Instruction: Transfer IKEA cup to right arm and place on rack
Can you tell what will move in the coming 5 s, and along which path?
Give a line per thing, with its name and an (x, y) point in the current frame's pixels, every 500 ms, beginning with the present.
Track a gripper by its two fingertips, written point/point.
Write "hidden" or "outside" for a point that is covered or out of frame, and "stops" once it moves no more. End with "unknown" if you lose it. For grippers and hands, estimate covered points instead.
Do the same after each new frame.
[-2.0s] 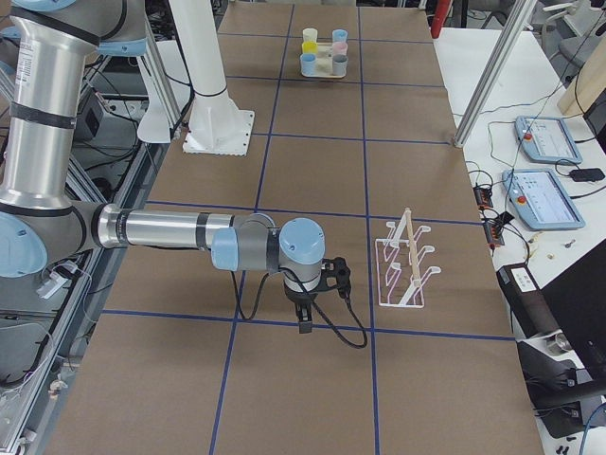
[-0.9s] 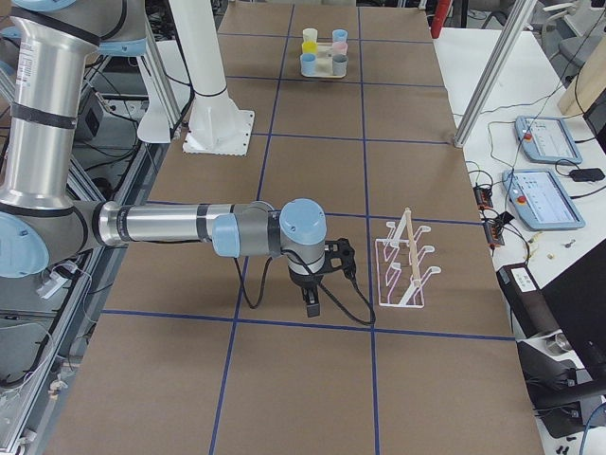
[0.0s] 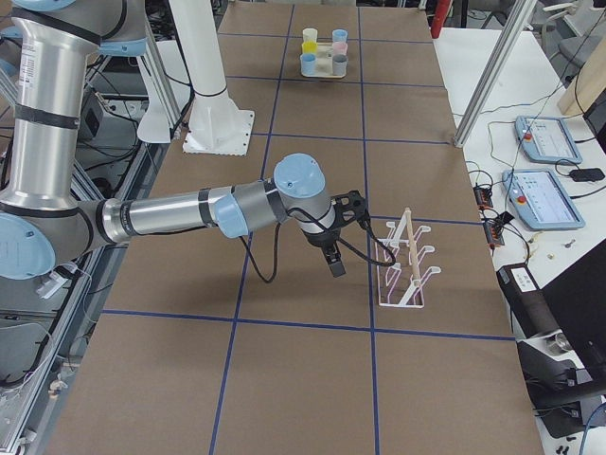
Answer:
light blue cup: (339, 37) (339, 37) (339, 37) (339, 37) (339, 37) (339, 37) (339, 37) (342, 29) (346, 22) (345, 17) (344, 14)
robot's left gripper: outside outside outside outside/(344, 4) (349, 11)/(342, 20) (347, 22)/(340, 31) (345, 29)/(340, 34) (342, 33)/(341, 33) (349, 14)/(349, 14) outside outside
robot's right gripper: (328, 242)/(340, 272) (335, 226)/(349, 254) (327, 197)/(342, 224) (319, 171)/(329, 198) (315, 164)/(324, 189) (315, 164)/(324, 190) (315, 164)/(324, 190) (315, 164)/(324, 190) (322, 148)/(333, 173) (335, 121)/(353, 141) (334, 113)/(356, 127)

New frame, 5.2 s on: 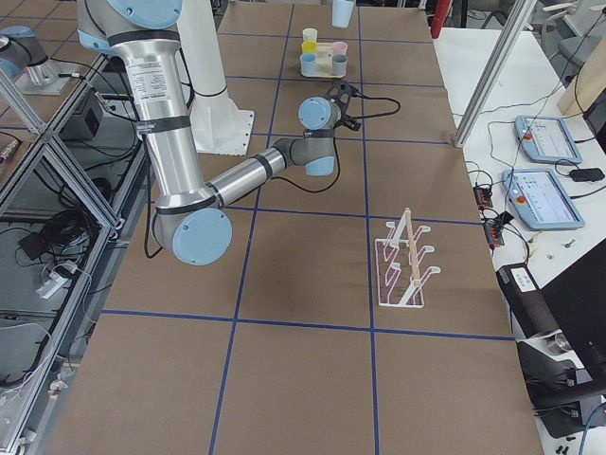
light blue cup: (343, 12) (328, 39) (324, 49) (323, 57) (321, 65) (321, 67) (320, 69) (329, 75) (341, 83) (354, 91) (382, 123)
robot's left gripper: (342, 13)/(342, 13) (329, 38)/(329, 38) (325, 50)/(325, 49) (327, 57)/(327, 56) (326, 64)/(326, 64) (327, 67)/(327, 66) (326, 68)/(326, 68) (325, 68)/(325, 68) (332, 62)/(331, 58) (341, 47)/(337, 48) (352, 13)/(343, 20)
robot's right gripper: (330, 106)/(352, 117) (317, 94)/(340, 102) (313, 87)/(336, 95) (311, 85)/(334, 90) (309, 82)/(332, 88) (308, 82)/(330, 86) (309, 81)/(329, 86) (311, 81)/(328, 85) (312, 83)/(328, 87) (332, 96)/(347, 100) (375, 121)/(392, 124)

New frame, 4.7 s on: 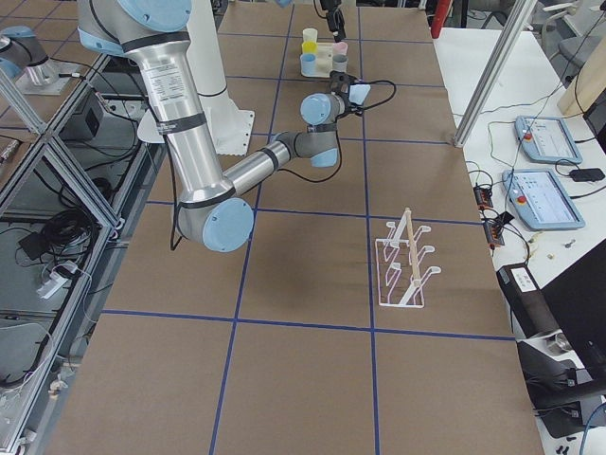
light blue cup: (358, 94) (395, 139) (431, 184) (444, 210) (448, 228) (442, 234) (437, 240) (434, 245) stops
robot's left gripper: (344, 36)/(339, 40) outside/(345, 9) outside stops
robot's right gripper: (347, 103)/(363, 108) (389, 134)/(408, 135) (427, 186)/(450, 177) (445, 234)/(467, 218) (440, 241)/(458, 225) (435, 248)/(451, 232) (433, 251)/(449, 236) stops

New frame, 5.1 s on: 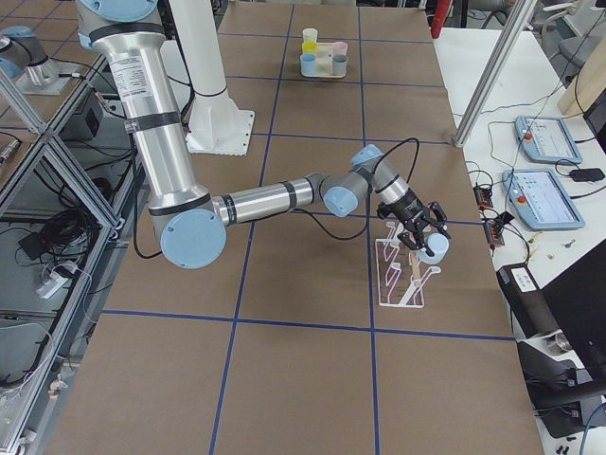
robot's left gripper: outside outside outside outside outside/(342, 6) (350, 13)/(345, 21) (348, 29)/(344, 37) (346, 37)/(342, 43) (344, 42)/(342, 44) (343, 43)/(343, 43) (348, 30)/(347, 30)
robot's right gripper: (432, 255)/(447, 240) (432, 254)/(447, 238) (432, 250)/(448, 232) (423, 216)/(443, 196) (388, 176)/(415, 165) (354, 139)/(378, 143) (346, 133)/(370, 139) stops

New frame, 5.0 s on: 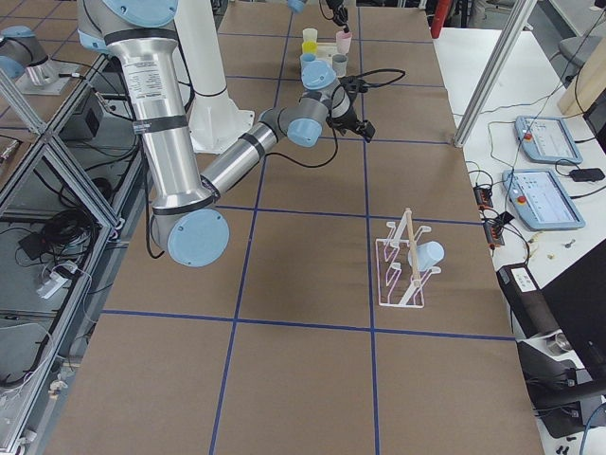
pink cup: (344, 42) (338, 36) (333, 30) (328, 33) (323, 47) (320, 58) (319, 63) (318, 66) (319, 67) (324, 71) (343, 88)
robot's left gripper: (347, 32)/(347, 32) (349, 6)/(349, 6) (340, 6)/(340, 6) (328, 30)/(328, 30) (325, 42)/(325, 42) (324, 52)/(324, 52) (321, 59)/(321, 58) (320, 63)/(320, 62) (320, 63)/(320, 62) (325, 58)/(324, 55) (333, 33)/(329, 38)
robot's right gripper: (345, 134)/(368, 140) (340, 123)/(363, 128) (325, 106)/(348, 112) (315, 88)/(337, 93) (307, 79)/(329, 84) (304, 76)/(325, 81) (304, 76)/(325, 81) (304, 75)/(325, 80) (308, 76)/(324, 79) (311, 77)/(326, 81) (333, 93)/(348, 97)

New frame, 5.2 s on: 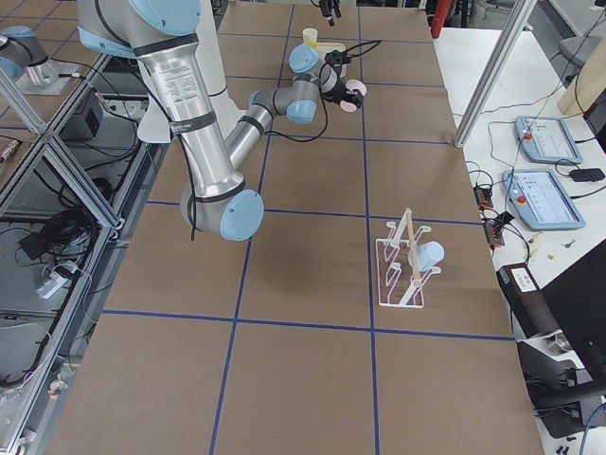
pink cup: (352, 96) (365, 129) (376, 159) (384, 185) (392, 210) (396, 228) (394, 235) (392, 238) (390, 240) (394, 245) (398, 250)
robot's left gripper: (339, 19)/(333, 26) outside/(339, 2) stops
robot's right gripper: (343, 104)/(358, 105) (359, 130)/(378, 124) (371, 179)/(393, 166) (376, 210)/(397, 197) (389, 227)/(408, 214) (389, 237)/(408, 223) (387, 244)/(406, 231) (385, 247)/(404, 235) stops

